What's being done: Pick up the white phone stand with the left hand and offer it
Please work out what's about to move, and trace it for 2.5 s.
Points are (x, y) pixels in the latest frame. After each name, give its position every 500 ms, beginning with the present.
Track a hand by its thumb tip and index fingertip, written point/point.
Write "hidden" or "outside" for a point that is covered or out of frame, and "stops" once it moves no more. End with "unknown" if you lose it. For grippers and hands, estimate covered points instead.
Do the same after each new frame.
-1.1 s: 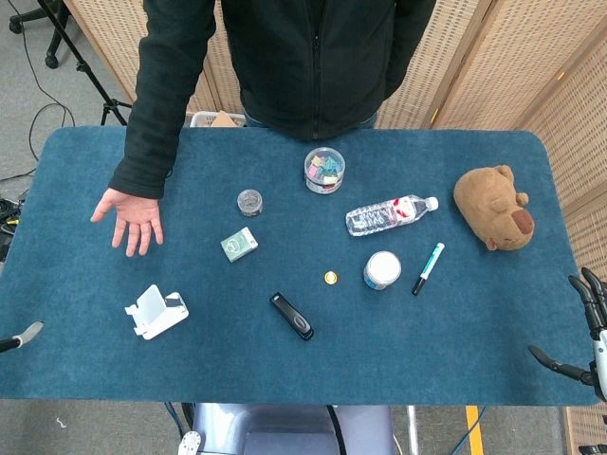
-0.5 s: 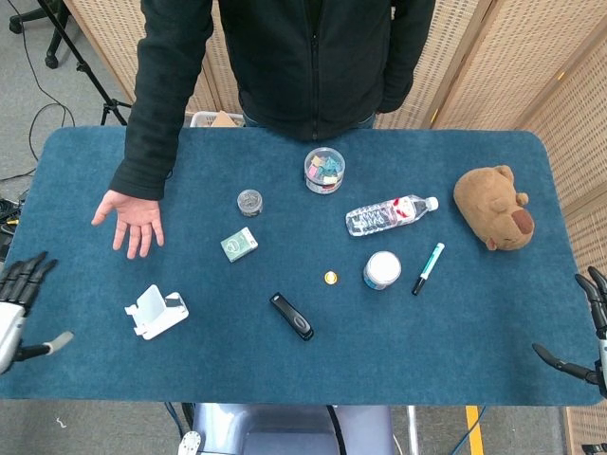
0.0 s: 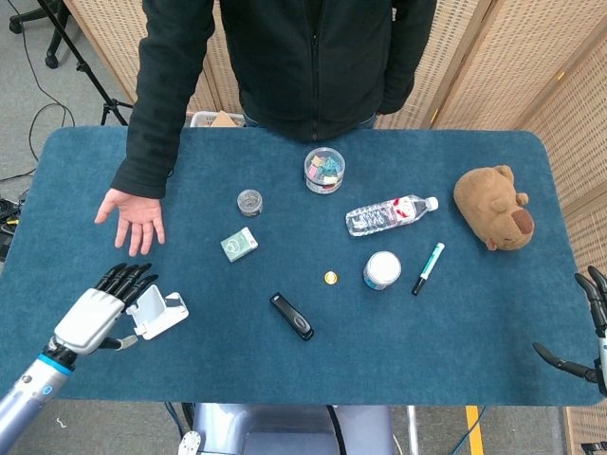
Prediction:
white phone stand: (157, 313) (157, 314) (140, 323) (126, 284) (129, 235) (132, 224)
left robot hand: (138, 337)/(158, 276) (142, 337)/(169, 294) (137, 333)/(150, 311) (115, 302)/(124, 283) (122, 250)/(128, 230) (122, 237)/(132, 160)

